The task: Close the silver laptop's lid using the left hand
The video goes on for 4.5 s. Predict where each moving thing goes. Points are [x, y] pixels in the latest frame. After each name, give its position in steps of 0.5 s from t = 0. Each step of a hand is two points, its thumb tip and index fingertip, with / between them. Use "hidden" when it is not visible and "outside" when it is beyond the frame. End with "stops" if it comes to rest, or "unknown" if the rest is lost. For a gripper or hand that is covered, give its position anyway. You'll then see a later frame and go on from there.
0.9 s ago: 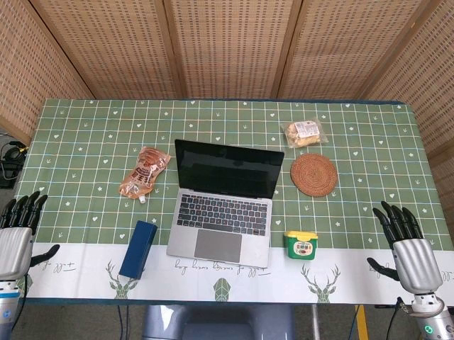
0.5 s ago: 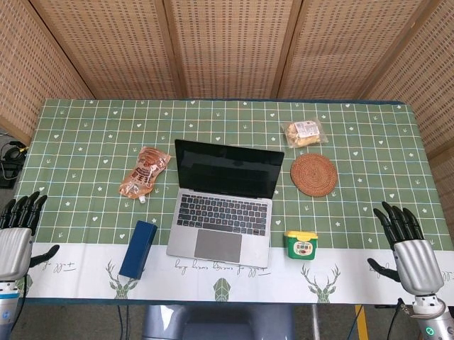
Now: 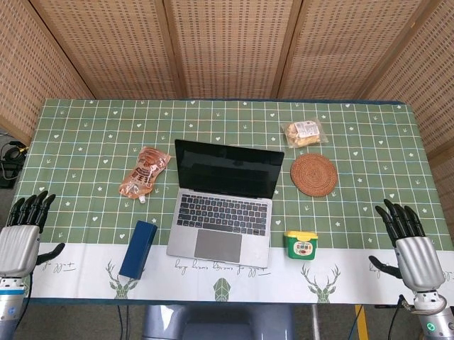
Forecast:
silver laptop: [225, 204] [225, 204] [225, 204] [225, 204] [225, 205] [224, 215] [223, 225] [221, 229] stops
left robot hand: [63, 244]/[54, 195] [100, 204]/[106, 166] [161, 167]/[180, 140] [203, 158]/[224, 134] [219, 157]/[234, 144] [221, 176]/[234, 167] [207, 211]/[223, 204] [187, 245]/[207, 234] [184, 261]/[204, 252] [190, 239]/[208, 234]
right robot hand: [370, 257]/[376, 207] [376, 251]/[385, 201] [384, 246]/[397, 195] [387, 244]/[402, 193] [390, 244]/[406, 192] [388, 245]/[404, 193] [386, 246]/[401, 195] [386, 247]/[402, 195] [392, 245]/[409, 193] [391, 245]/[409, 193]

